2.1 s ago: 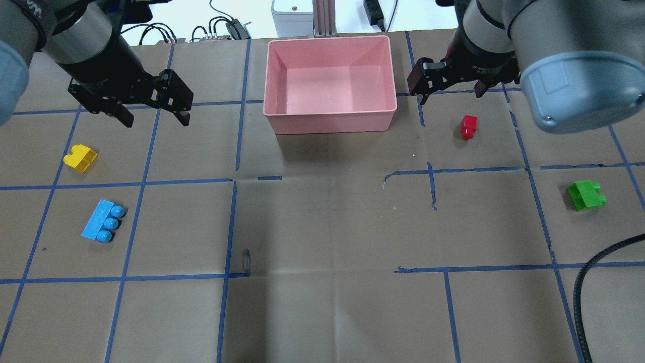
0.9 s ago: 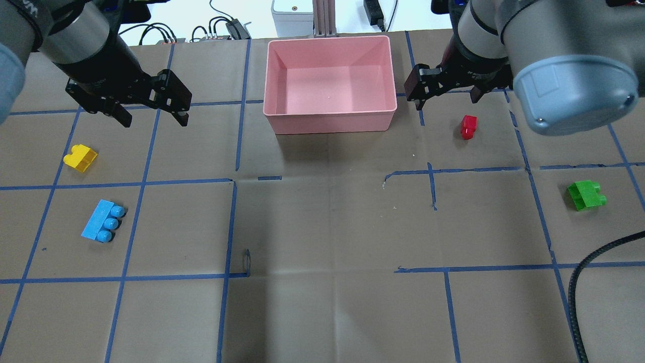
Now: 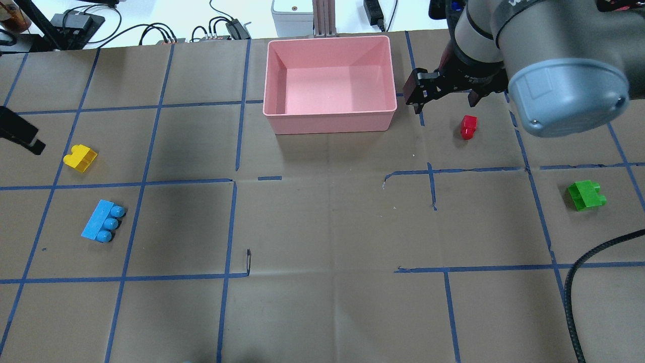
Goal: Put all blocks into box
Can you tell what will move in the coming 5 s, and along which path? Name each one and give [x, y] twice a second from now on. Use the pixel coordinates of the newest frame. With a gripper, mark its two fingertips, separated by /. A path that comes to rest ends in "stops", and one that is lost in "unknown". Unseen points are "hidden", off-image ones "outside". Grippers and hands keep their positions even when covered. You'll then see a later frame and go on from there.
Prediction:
blue block: [104, 221] [104, 221] [104, 221] [104, 221] [104, 221] [104, 221] [104, 221] [102, 219] [80, 192] [58, 164] [65, 127]
robot's left gripper: [0, 142]/[44, 150] outside/[12, 163] [18, 163]/[52, 167] [64, 179]/[96, 183] [88, 199]/[117, 203] [97, 205]/[125, 212] [102, 211]/[127, 218] [104, 214]/[123, 220] [96, 210]/[114, 216] [61, 175]/[83, 180] [55, 119]/[81, 122]
robot's right gripper: [418, 110]/[468, 104] [445, 108]/[493, 101] [520, 116]/[566, 106] [555, 138]/[598, 126] [562, 160]/[603, 150] [572, 174]/[609, 168] [573, 178]/[610, 173] [568, 185]/[603, 181] [570, 190]/[605, 186] [571, 195]/[605, 191] [578, 202]/[607, 199]

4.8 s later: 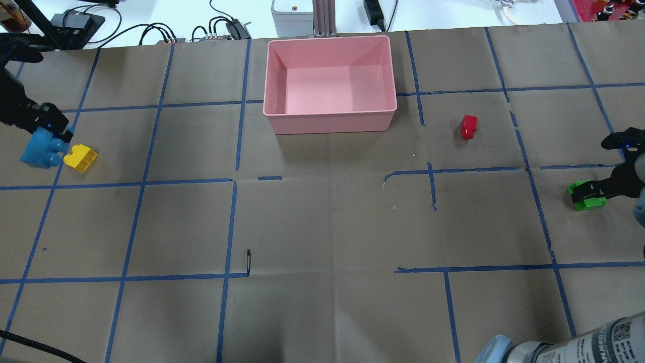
blue block: [44, 146] [100, 94] [171, 85] [242, 77] [299, 85] [300, 94] [300, 94] [300, 94] [300, 93] [295, 89] [295, 89]
green block: [587, 195] [597, 200] [591, 154] [585, 106] [568, 62] [516, 49] [421, 39] [338, 46] [314, 54] [358, 98] [358, 98]
robot's left gripper: [47, 138]/[72, 142] [94, 87]/[120, 87] [202, 41]/[228, 35] [274, 49]/[296, 41] [283, 63]/[307, 54] [261, 45]/[296, 33] [196, 43]/[238, 35] [117, 68]/[160, 65] [32, 85]/[71, 87] [16, 97]/[47, 106] [42, 118]/[68, 127]
robot's right gripper: [574, 198]/[606, 195] [586, 206]/[611, 203] [605, 186]/[633, 182] [598, 126]/[624, 121] [557, 72]/[582, 61] [505, 59]/[527, 47] [416, 47]/[435, 36] [324, 51]/[345, 44] [299, 46]/[325, 37] [309, 38]/[341, 27] [380, 25]/[416, 15]

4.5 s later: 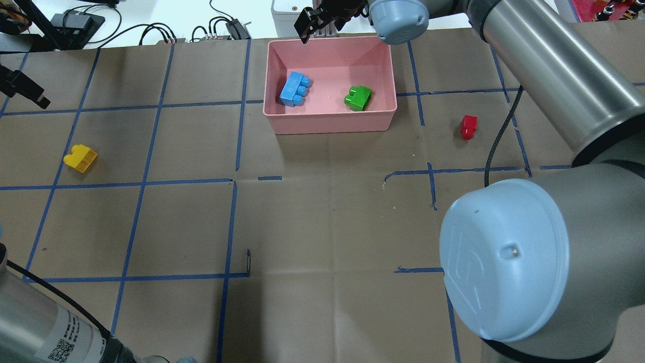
yellow block: [80, 157] [80, 157] [80, 157] [79, 157] [78, 156] [77, 155] [66, 142] [65, 98] [130, 65] [227, 57] [270, 62]
red block: [469, 127] [469, 127] [469, 127] [469, 127] [469, 127] [469, 127] [469, 127] [469, 127] [469, 127] [472, 122] [481, 94]
robot's left gripper: [14, 95]/[46, 105] [41, 117]/[67, 126] [56, 139]/[80, 147] [66, 153]/[89, 161] [69, 156]/[89, 163] [71, 155]/[86, 160] [60, 144]/[77, 150] [50, 99]/[70, 107] [116, 62]/[141, 63] [218, 59]/[243, 55] [277, 66]/[298, 60]
robot's right gripper: [306, 39]/[338, 28] [374, 25]/[410, 15] [438, 32]/[479, 23] [458, 67]/[498, 61] [465, 108]/[502, 105] [461, 127]/[496, 125] [458, 125]/[493, 124] [455, 127]/[490, 126] [458, 130]/[485, 129] [462, 127]/[475, 127] [472, 99]/[487, 98]

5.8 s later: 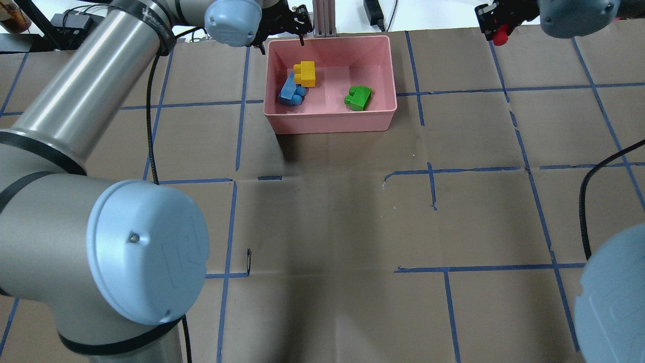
red block: [501, 33] [435, 34] [360, 47] [332, 40] [330, 86] [331, 94] stops
robot's left gripper: [263, 51]/[298, 43] [193, 53]/[234, 49] [141, 89]/[187, 87] [135, 98]/[184, 95] [136, 102]/[185, 100] stops
robot's right gripper: [486, 37]/[502, 34] [421, 37]/[437, 34] [349, 47]/[363, 47] [323, 44]/[346, 44] [315, 31]/[351, 30] [330, 36]/[368, 35] [365, 58]/[409, 54] [389, 118]/[439, 113] [409, 151]/[459, 148] [417, 147]/[468, 145] [426, 142]/[478, 142]

